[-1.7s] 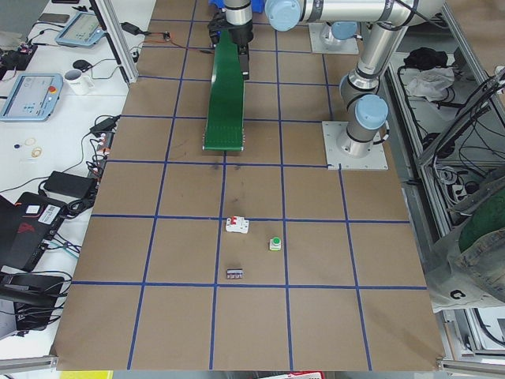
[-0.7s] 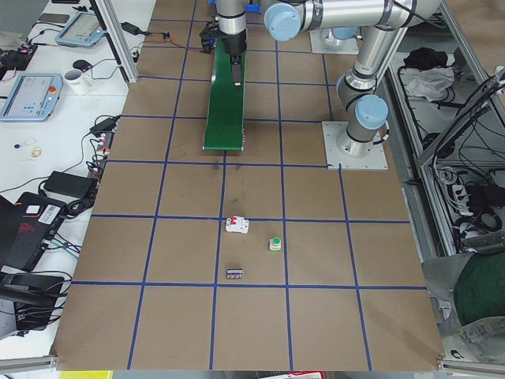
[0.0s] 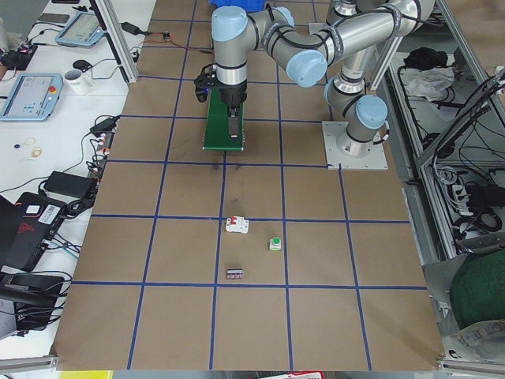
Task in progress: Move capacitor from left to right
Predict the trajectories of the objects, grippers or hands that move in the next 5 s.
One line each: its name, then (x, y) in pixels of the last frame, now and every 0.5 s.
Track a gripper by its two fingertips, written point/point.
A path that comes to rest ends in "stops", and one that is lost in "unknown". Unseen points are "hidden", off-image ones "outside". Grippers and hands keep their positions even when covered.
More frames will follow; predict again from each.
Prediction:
robot's left gripper: (235, 142)/(235, 123) (240, 189)/(241, 166) (256, 233)/(256, 208) (258, 268)/(259, 242) (250, 282)/(250, 257) (235, 280)/(236, 255) (234, 276)/(236, 251) (235, 277)/(237, 253) (236, 279)/(237, 254) (240, 282)/(241, 259) (243, 284)/(244, 264)

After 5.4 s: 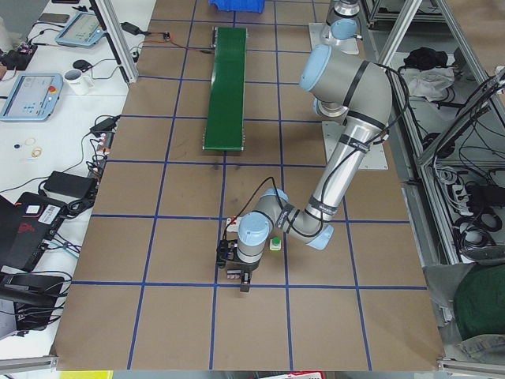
dark cylindrical capacitor: (234, 274) (234, 274) (234, 274) (234, 274) (233, 268) (229, 257) (226, 245) (224, 218) (222, 178) (220, 141) (221, 122)
robot's left gripper: (244, 287)/(246, 265) (243, 286)/(244, 266) (237, 283)/(239, 263) (233, 280)/(235, 261) (234, 278)/(235, 265) (234, 276)/(235, 267) (226, 262)/(228, 253) (221, 223)/(222, 215) (220, 174)/(219, 166) (220, 149)/(221, 142) (223, 129)/(222, 123)

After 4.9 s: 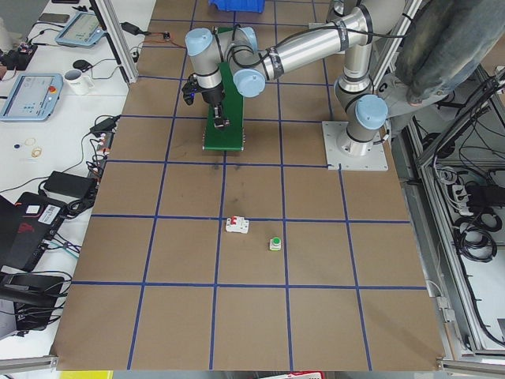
dark cylindrical capacitor: (222, 122) (217, 123) (212, 124) (211, 124) (218, 125) (219, 124) (221, 123) (222, 121) (221, 110) (221, 101) (222, 96)
robot's left gripper: (223, 130)/(222, 124) (222, 123)/(220, 117) (213, 127)/(212, 121) (209, 129)/(208, 123) (219, 131)/(217, 125) (223, 131)/(222, 125) (218, 133)/(216, 124) (218, 133)/(215, 118) (212, 125)/(209, 110) (209, 122)/(206, 106) (214, 121)/(214, 106)

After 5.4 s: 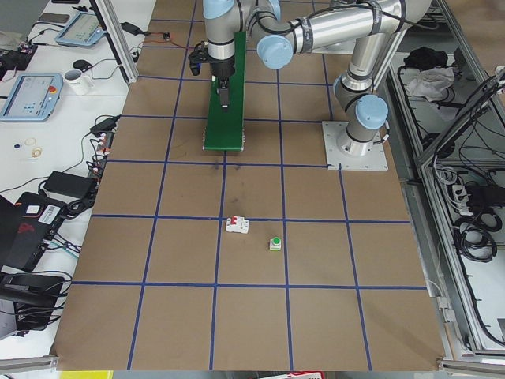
dark cylindrical capacitor: (223, 91) (223, 85) (224, 79) (224, 73) (225, 68) hidden hidden hidden hidden hidden hidden
robot's left gripper: (225, 112)/(224, 96) (227, 97)/(228, 80) (228, 92)/(228, 76) (228, 90)/(229, 74) (228, 92)/(230, 77) (228, 92)/(229, 77) (227, 89)/(228, 73) stops
robot's right gripper: outside (230, 7)/outside (226, 17)/(227, 9) (227, 26)/(226, 18) (227, 34)/(226, 27) (227, 35)/(226, 29) (228, 39)/(227, 33) (227, 43)/(226, 37) (227, 45)/(226, 39) (227, 46)/(227, 44) (227, 40)/(226, 37)

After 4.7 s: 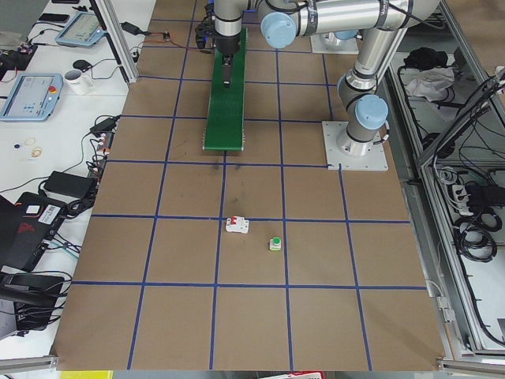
robot's right gripper: (227, 46)/(227, 44) (227, 29)/(227, 26) outside outside outside outside outside outside outside outside outside

